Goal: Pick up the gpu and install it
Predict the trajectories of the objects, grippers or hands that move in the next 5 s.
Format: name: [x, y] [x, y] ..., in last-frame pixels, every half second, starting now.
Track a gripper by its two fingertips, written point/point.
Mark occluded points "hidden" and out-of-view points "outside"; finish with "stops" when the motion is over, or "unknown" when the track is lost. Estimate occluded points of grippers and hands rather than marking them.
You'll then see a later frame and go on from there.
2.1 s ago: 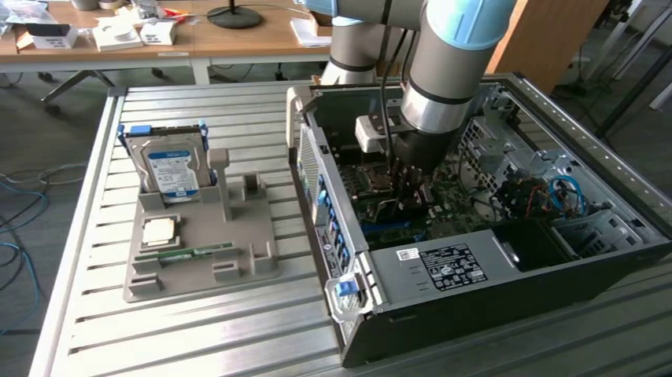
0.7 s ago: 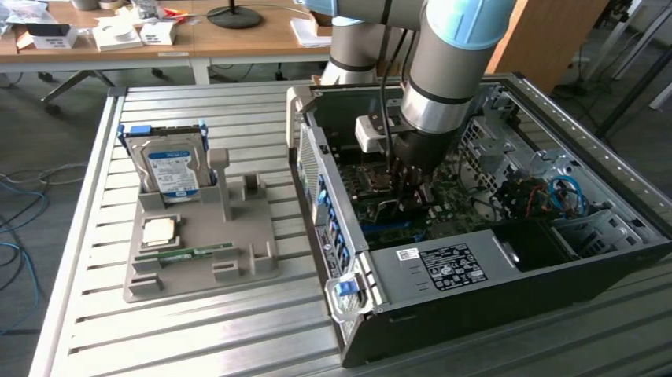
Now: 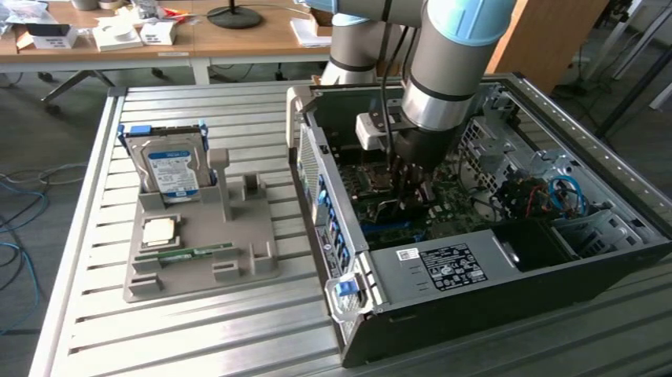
gripper: [395, 200]/[401, 212] [397, 194]/[403, 206] [399, 188]/[405, 200] [401, 182]/[407, 195] [403, 177]/[409, 189] [404, 173]/[410, 186] [406, 169]/[412, 181] [407, 165]/[413, 178] stops

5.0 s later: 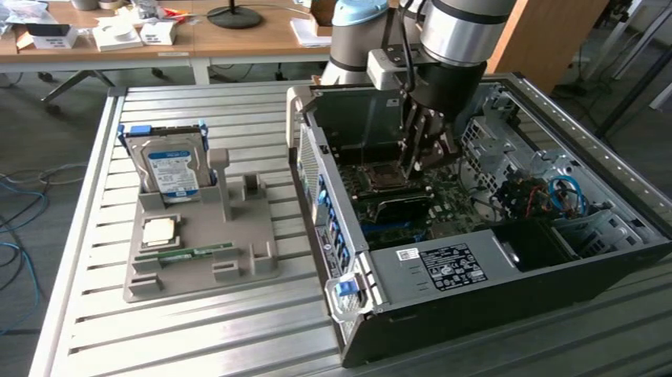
gripper: [407, 164]/[414, 176] [409, 167]/[412, 173] [411, 169]/[411, 170] [411, 169]/[411, 170] [411, 169]/[411, 170] [410, 170]/[411, 170] [409, 173]/[410, 173] [408, 176]/[408, 177] [406, 180]/[406, 180] stops

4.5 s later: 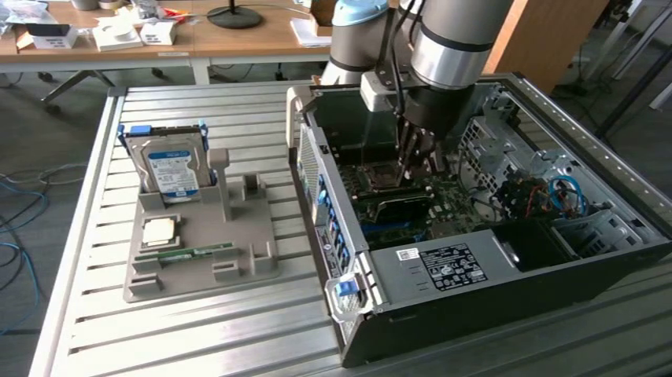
gripper: [404, 182]/[405, 182] [403, 182]/[403, 183] [399, 183]/[399, 183] [397, 182]/[397, 183] [396, 181]/[396, 181] [395, 183]/[395, 183] [395, 184]/[395, 184] [394, 185]/[394, 186] stops

